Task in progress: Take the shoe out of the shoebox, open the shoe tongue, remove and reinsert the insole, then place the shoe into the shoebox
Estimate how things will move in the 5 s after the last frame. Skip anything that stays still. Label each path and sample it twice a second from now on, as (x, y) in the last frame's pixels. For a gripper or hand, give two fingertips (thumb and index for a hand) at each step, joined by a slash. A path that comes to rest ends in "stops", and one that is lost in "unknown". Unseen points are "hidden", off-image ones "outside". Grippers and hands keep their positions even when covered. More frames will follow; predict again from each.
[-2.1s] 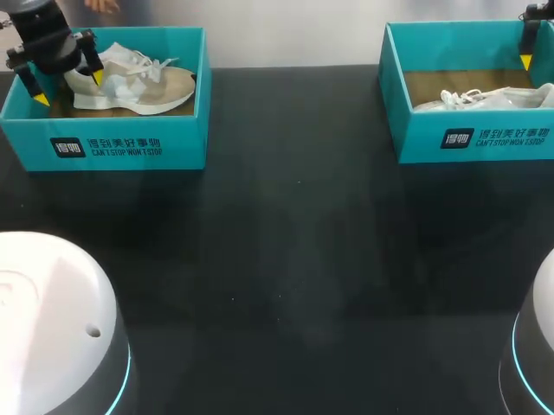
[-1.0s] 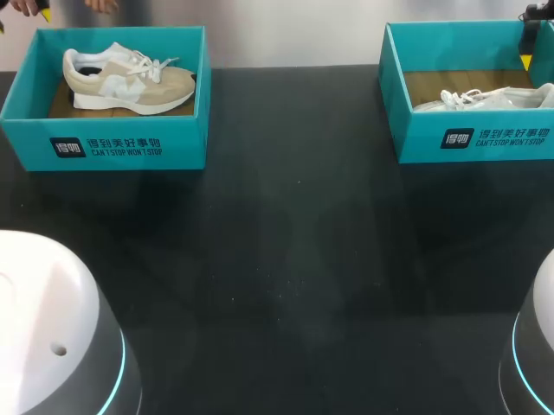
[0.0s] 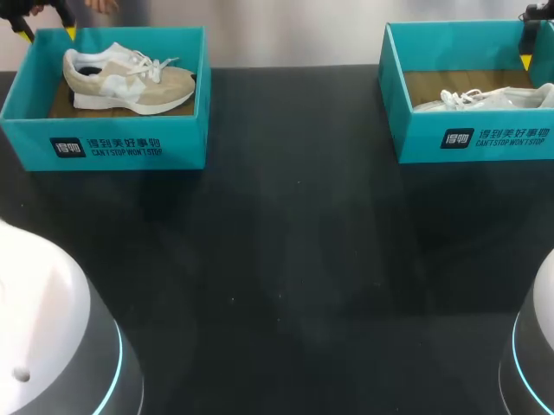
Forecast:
beige and white sneaker: (128, 81) (128, 81) (128, 81) (128, 81) (128, 81) (128, 81) (128, 81) (129, 79) (130, 74) (118, 48) (110, 35)
human hand on the left: (43, 9)/(36, 15) outside (29, 9)/(21, 13) (34, 10)/(27, 16) (34, 10)/(27, 16) outside outside outside outside outside outside
robot's left gripper: (73, 43)/(36, 46) (84, 57)/(46, 59) (93, 65)/(57, 67) (92, 72)/(62, 74) (93, 78)/(62, 80) (88, 81)/(59, 83) (92, 89)/(63, 90) (80, 92)/(71, 92) (78, 86)/(71, 87) (64, 59)/(56, 59) (44, 31)/(35, 32)

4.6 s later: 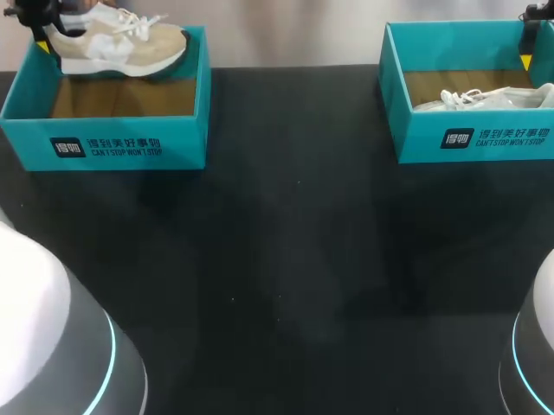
beige and white sneaker: (115, 43) (109, 33) (103, 23) (97, 13) (124, 57) (151, 102) (183, 138) (221, 182) (270, 245) (282, 250) (296, 281)
robot's left gripper: (60, 54)/(52, 55) (42, 26)/(33, 27) (30, 14)/(19, 15) (14, 27)/(2, 28) (18, 55)/(6, 55) (60, 108)/(47, 108) (114, 159)/(102, 159) (129, 169)/(117, 168) (177, 233)/(165, 233) (191, 240)/(179, 240) (209, 283)/(198, 283)

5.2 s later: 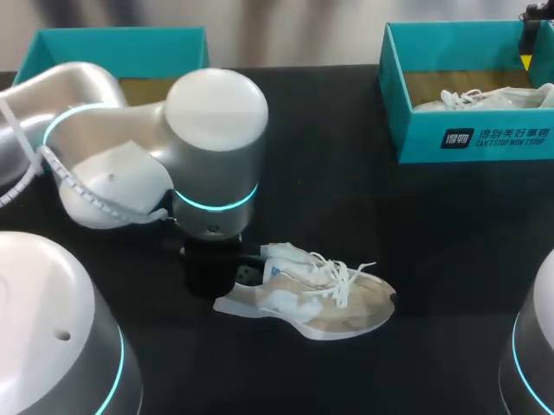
beige and white sneaker: (301, 293) (309, 294) (317, 296) stops
robot's left gripper: (214, 283)/(204, 283) (225, 290)/(215, 290) (236, 286)/(227, 286) (243, 285)/(225, 285) (270, 271)/(221, 275) (254, 247)/(203, 269) (220, 237)/(170, 266) (191, 236)/(157, 278) (185, 230)/(169, 278) (179, 252)/(171, 296) (186, 258)/(175, 300)

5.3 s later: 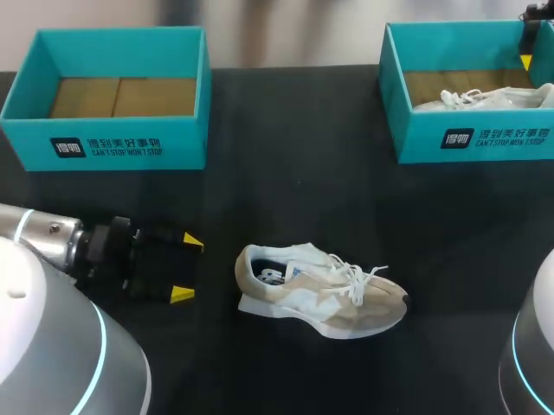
robot's left gripper: (200, 255)/(192, 295) (226, 257)/(217, 295) (242, 265)/(231, 301) (251, 268)/(239, 304) (253, 266)/(242, 303) (254, 266)/(242, 303) (263, 267)/(247, 302) (271, 270)/(253, 305) (281, 276)/(262, 311) (281, 278)/(266, 314) (287, 279)/(275, 316)

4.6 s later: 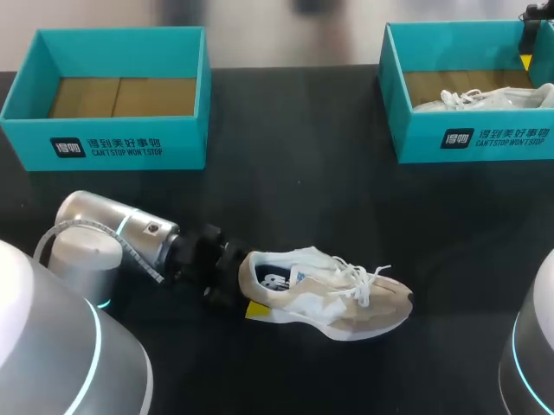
beige and white sneaker: (324, 295) (324, 295) (315, 283) (307, 284) stops
robot's left gripper: (283, 278)/(269, 314) (287, 279)/(275, 316) (278, 273)/(270, 309) (269, 273)/(262, 309) stops
robot's right gripper: (527, 74)/outside (527, 74)/outside (527, 74)/outside (527, 74)/outside (527, 74)/outside (487, 79)/(537, 79) (472, 85)/(522, 89) (420, 112)/(471, 118) (405, 132)/(456, 143) (350, 162)/(400, 174) (311, 179)/(361, 188)

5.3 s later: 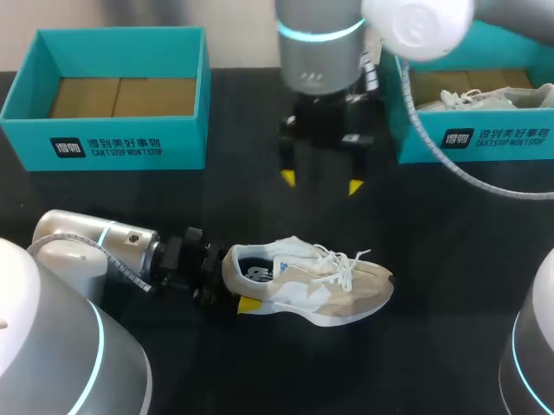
robot's right gripper: (297, 188)/(348, 195) (248, 230)/(301, 226) (248, 245)/(300, 236) (253, 259)/(302, 248) (261, 268)/(309, 254) (264, 271)/(310, 257) (269, 275)/(313, 259) (274, 276)/(318, 258) (284, 275)/(327, 257) (298, 262)/(343, 246) (293, 259)/(340, 248)

